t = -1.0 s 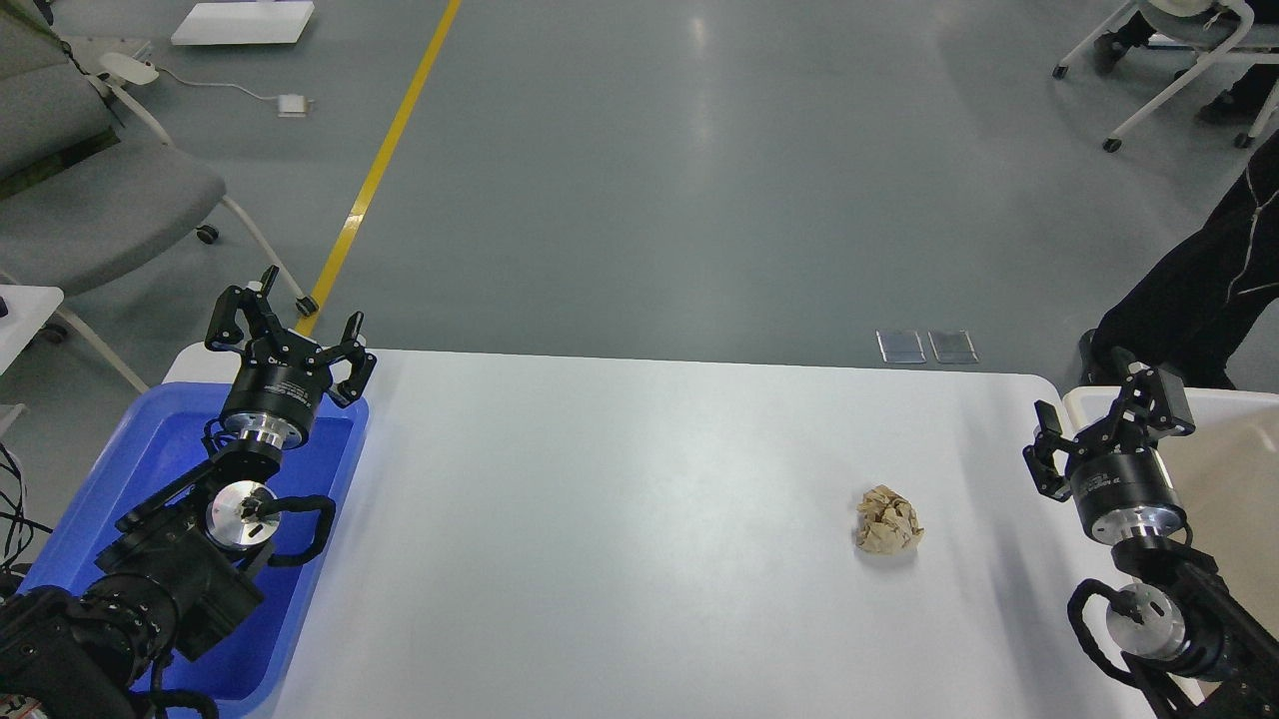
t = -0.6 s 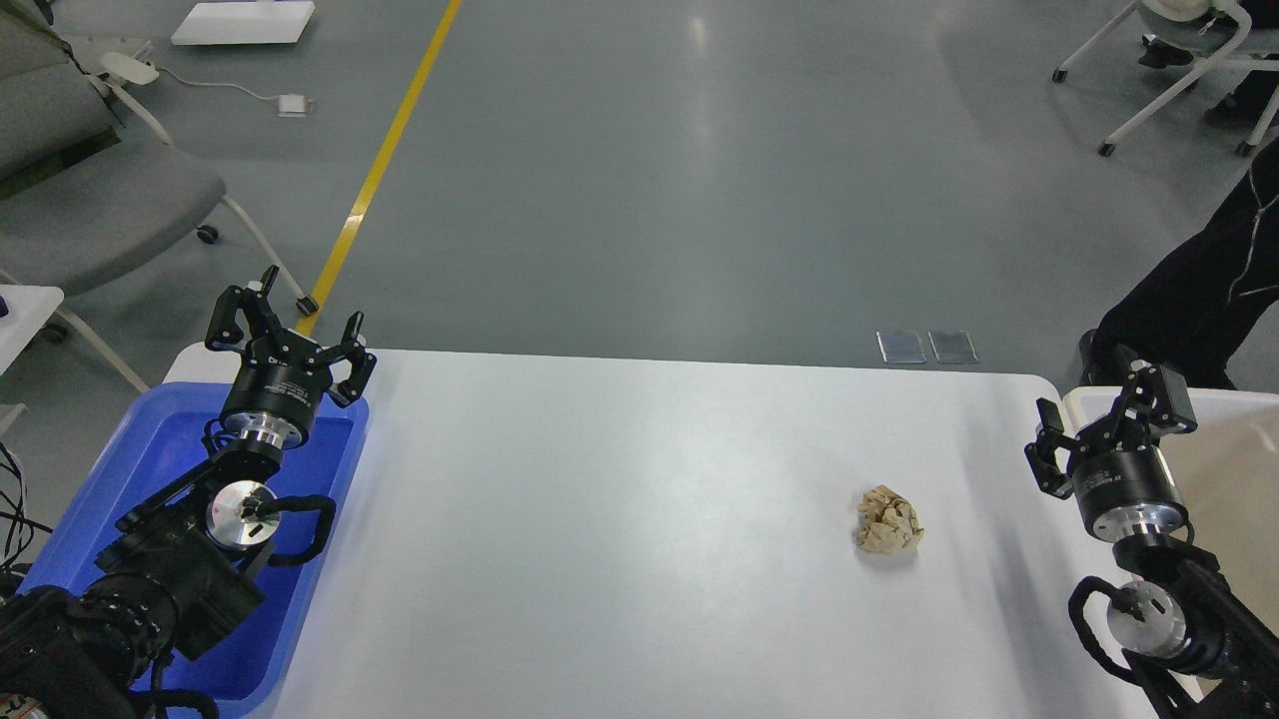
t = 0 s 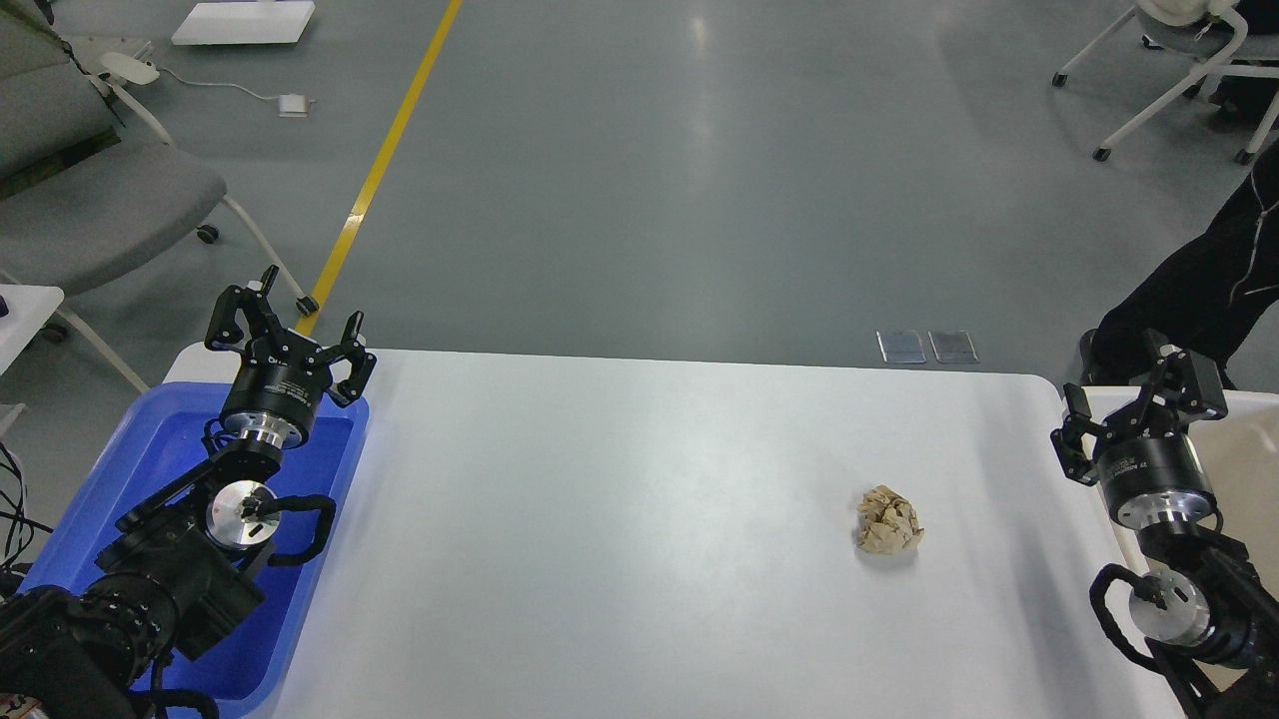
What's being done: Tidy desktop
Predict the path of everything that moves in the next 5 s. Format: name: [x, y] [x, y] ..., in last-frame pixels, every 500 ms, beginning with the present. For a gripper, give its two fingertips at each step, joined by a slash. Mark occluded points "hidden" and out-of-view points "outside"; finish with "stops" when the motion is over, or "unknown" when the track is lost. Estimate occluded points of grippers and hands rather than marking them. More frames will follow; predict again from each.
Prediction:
crumpled brown paper ball: [887, 521] [887, 521] [887, 521] [887, 521] [887, 521] [887, 521] [887, 521] [877, 520] [879, 500] [937, 379] [1067, 202]
robot's right gripper: [1167, 331]/[1092, 378] [1118, 315]/[1063, 374] [997, 291]/[988, 361] [863, 395]/[915, 424] [865, 471]/[933, 479] [857, 495]/[925, 499] [845, 500]/[909, 505] [863, 512]/[863, 512] [870, 488]/[870, 488] [920, 366]/[920, 366] [1041, 187]/[1041, 187]

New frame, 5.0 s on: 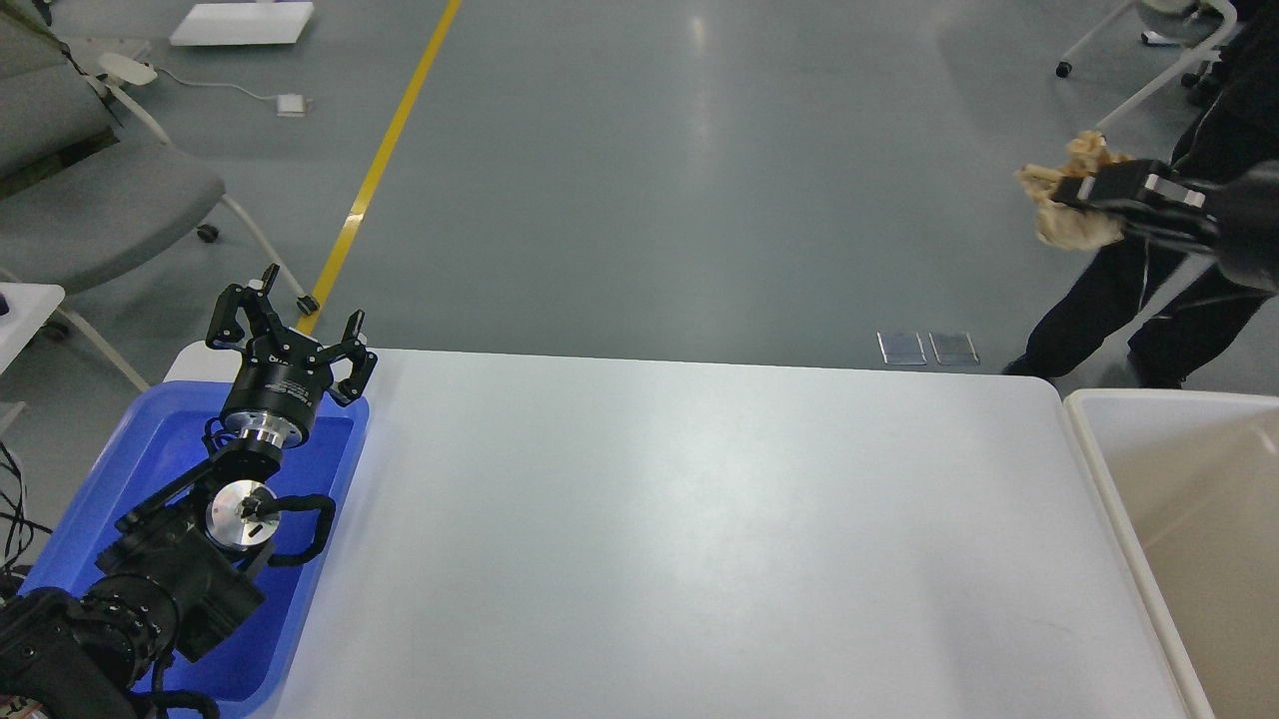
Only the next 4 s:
crumpled brown paper ball: [1073, 194] hidden hidden hidden [1273, 521] [1273, 527] hidden hidden hidden
robot's right gripper: [1054, 179]/[1054, 179] outside outside outside outside outside outside outside/[1264, 446] [1196, 351]/[1114, 399]

